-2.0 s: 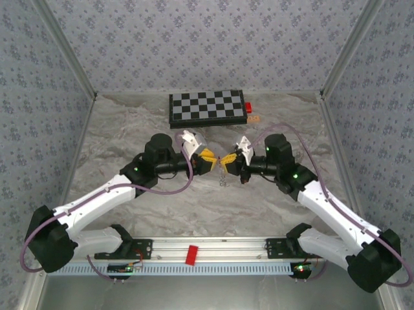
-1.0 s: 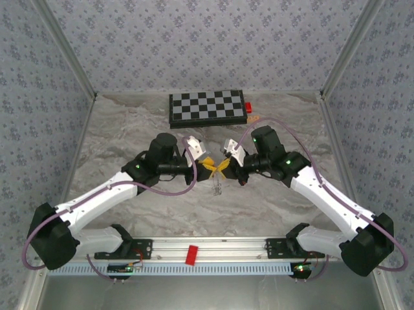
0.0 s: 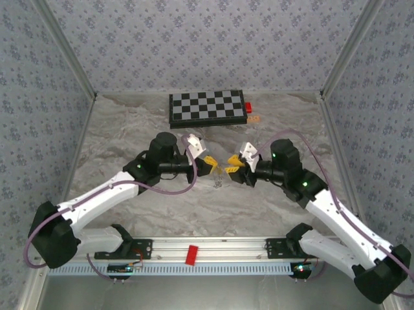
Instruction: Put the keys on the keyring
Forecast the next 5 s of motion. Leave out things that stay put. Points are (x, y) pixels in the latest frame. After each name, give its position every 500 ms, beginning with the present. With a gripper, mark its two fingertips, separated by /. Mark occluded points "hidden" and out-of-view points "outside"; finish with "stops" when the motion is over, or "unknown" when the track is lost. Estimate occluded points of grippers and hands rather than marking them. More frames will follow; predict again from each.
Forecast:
metal keyring with small rings: (217, 176) (218, 168) (218, 168) (217, 171) (216, 171) (216, 170) (219, 165) (219, 165) (218, 168) (215, 168) (219, 167)
key with red tag: (219, 168) (219, 159) (220, 157) (220, 158) (220, 158) (221, 156) (223, 150) (222, 150) (222, 153) (221, 150) (224, 155)
key with yellow tag: (219, 170) (221, 163) (221, 162) (221, 162) (221, 163) (221, 163) (221, 163) (223, 163) (222, 163) (221, 162) (224, 161)
robot's left gripper: (216, 164)/(216, 164) (216, 155)/(217, 155) (218, 153)/(218, 153) (218, 153)/(218, 154) (218, 153)/(219, 154) (219, 151)/(219, 152) (219, 151)/(219, 152) (219, 151)/(219, 152) (219, 151)/(219, 151) (220, 151)/(220, 151) (216, 149)/(218, 153)
robot's right gripper: (225, 169)/(228, 162) (226, 162)/(230, 156) (223, 161)/(225, 156) (223, 158)/(223, 158) (217, 166)/(218, 163) (232, 159)/(236, 154) (225, 151)/(227, 147) (222, 155)/(224, 150) (224, 155)/(226, 149) (220, 155)/(221, 154) (224, 157)/(224, 157)

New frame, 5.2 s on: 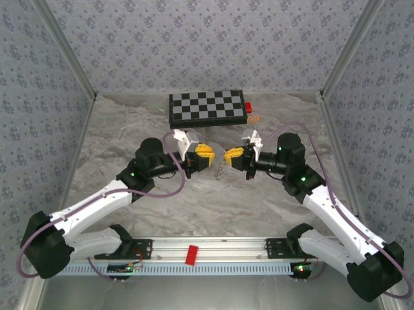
metal keyring with small rings: (221, 167) (215, 177) (217, 180) (216, 180) (219, 181) (222, 179) (224, 176) (226, 172) (226, 167) stops
key with red tag: (224, 157) (219, 169) (219, 172) (219, 173) (219, 174) (222, 171) (225, 166) (226, 160) (226, 153) stops
key with yellow tag: (226, 161) (223, 169) (222, 172) (221, 172) (221, 177) (223, 175) (225, 171) (227, 166) (229, 159) stops
robot's left gripper: (212, 150)/(214, 154) (208, 157)/(211, 162) (211, 161)/(214, 167) (213, 164)/(215, 170) (215, 166)/(217, 171) (217, 171)/(217, 171) (219, 166)/(219, 166) (225, 153)/(225, 153) stops
robot's right gripper: (225, 156)/(225, 156) (222, 164)/(222, 164) (222, 170)/(222, 169) (221, 170)/(221, 170) (219, 172)/(219, 172) (220, 172)/(220, 172) (228, 173)/(232, 165) (230, 159)/(235, 152) (229, 153)/(233, 149) (228, 155)/(228, 154) (232, 157)/(235, 154)

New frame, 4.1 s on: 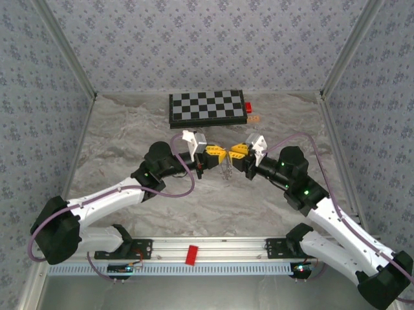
metal keyring with small rings: (226, 166) (227, 165) (227, 165) (227, 164) (228, 164) (229, 165) (226, 165) (222, 170) (218, 177) (217, 177) (219, 173)
key with red tag: (226, 151) (226, 151) (227, 151) (227, 151) (226, 150) (225, 150) (227, 154) (223, 160) (221, 167) (224, 171) (224, 162)
key with yellow tag: (229, 158) (229, 158) (229, 158) (230, 158) (229, 158) (229, 158) (230, 159) (228, 163) (225, 169) (226, 171) (225, 166)
robot's left gripper: (225, 151)/(225, 152) (226, 151)/(226, 151) (225, 151)/(226, 151) (225, 151)/(226, 151) (226, 151)/(226, 151) (225, 151)/(225, 152) (218, 152)/(220, 156) (213, 156)/(215, 161) (215, 159)/(217, 164) (219, 161)/(220, 166) (221, 164)/(221, 164)
robot's right gripper: (229, 153)/(232, 149) (226, 157)/(227, 156) (236, 153)/(240, 149) (229, 152)/(233, 145) (227, 151)/(229, 148) (228, 151)/(228, 151) (231, 153)/(231, 153) (223, 159)/(223, 159) (223, 165)/(223, 165) stops

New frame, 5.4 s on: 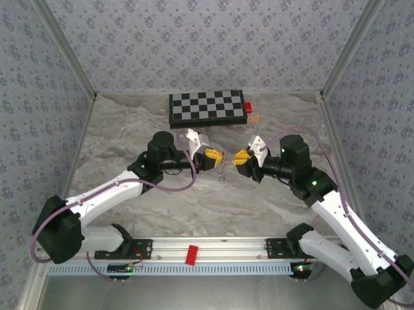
metal keyring with small rings: (221, 169) (222, 169) (223, 168) (223, 166) (223, 166) (224, 167) (223, 167) (221, 167) (222, 172) (223, 178) (221, 179)
key with red tag: (223, 155) (224, 154) (224, 152) (224, 151) (226, 153) (226, 153) (225, 152) (225, 154) (222, 161) (219, 167) (221, 166)
key with yellow tag: (224, 161) (226, 160) (227, 159) (227, 159) (227, 159) (227, 161) (227, 162) (226, 161) (226, 163) (226, 171) (225, 173)
robot's left gripper: (222, 157)/(222, 157) (223, 152)/(223, 153) (223, 153)/(224, 153) (223, 152)/(223, 153) (223, 152)/(223, 152) (224, 152)/(224, 152) (224, 152)/(224, 153) (223, 151)/(224, 152) (216, 155)/(218, 162) (215, 158)/(217, 166) (218, 162)/(220, 170)
robot's right gripper: (233, 162)/(235, 157) (231, 154)/(233, 150) (230, 152)/(233, 147) (230, 153)/(230, 153) (229, 155)/(229, 155) (231, 159)/(234, 153) (226, 157)/(228, 152) (225, 156)/(225, 156) (225, 155)/(225, 155) (225, 173)/(225, 173) (225, 172)/(225, 172)

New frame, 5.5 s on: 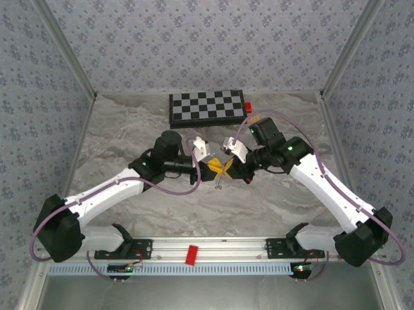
metal keyring with small rings: (219, 180) (218, 181) (219, 174) (224, 164) (225, 163) (222, 165) (219, 167) (221, 165) (222, 164) (218, 163) (219, 162)
key with red tag: (224, 169) (223, 173) (226, 159) (226, 152) (226, 153) (227, 152) (229, 149) (227, 150) (226, 150) (227, 148) (228, 146)
key with yellow tag: (225, 174) (224, 176) (224, 165) (226, 157) (226, 158) (226, 158) stops
robot's left gripper: (221, 166)/(222, 171) (223, 168)/(223, 169) (223, 158)/(223, 159) (224, 149)/(224, 149) stops
robot's right gripper: (225, 173)/(225, 173) (224, 174)/(226, 169) (237, 162)/(240, 156) (235, 147)/(238, 142) (231, 149)/(233, 144) (230, 150)/(233, 144) (229, 153)/(232, 146) (230, 154)/(234, 146) (228, 153)/(229, 150) (226, 154)/(226, 153) (223, 157)/(224, 154)

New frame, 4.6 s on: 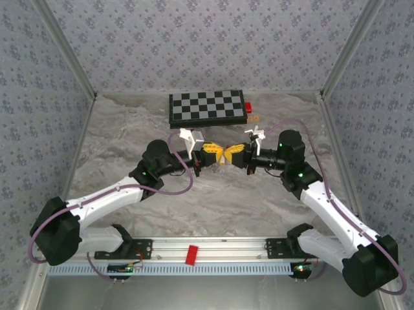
metal keyring with small rings: (217, 163) (219, 162) (223, 162) (225, 165) (224, 165) (220, 169) (220, 173) (222, 177) (217, 181) (219, 183) (223, 182)
key with red tag: (227, 147) (228, 146) (225, 149) hidden hidden hidden (224, 166) (221, 164) (218, 170) (214, 175) (214, 178)
key with yellow tag: (222, 160) (223, 157) (225, 156) (228, 156) (227, 156) (227, 160) (226, 165) (224, 171) stops
robot's left gripper: (222, 149)/(222, 149) (223, 147)/(223, 147) (223, 146)/(223, 146) (223, 148)/(223, 148) (223, 148)/(223, 148) (214, 146)/(217, 151) (212, 155)/(214, 161) (215, 161)/(216, 167) (218, 162)/(219, 167) stops
robot's right gripper: (225, 154)/(225, 153) (223, 158)/(225, 155) (232, 155)/(235, 148) (227, 152)/(229, 147) (225, 150)/(225, 150) (232, 151)/(232, 151) (223, 160)/(223, 160) (223, 168)/(223, 168) stops

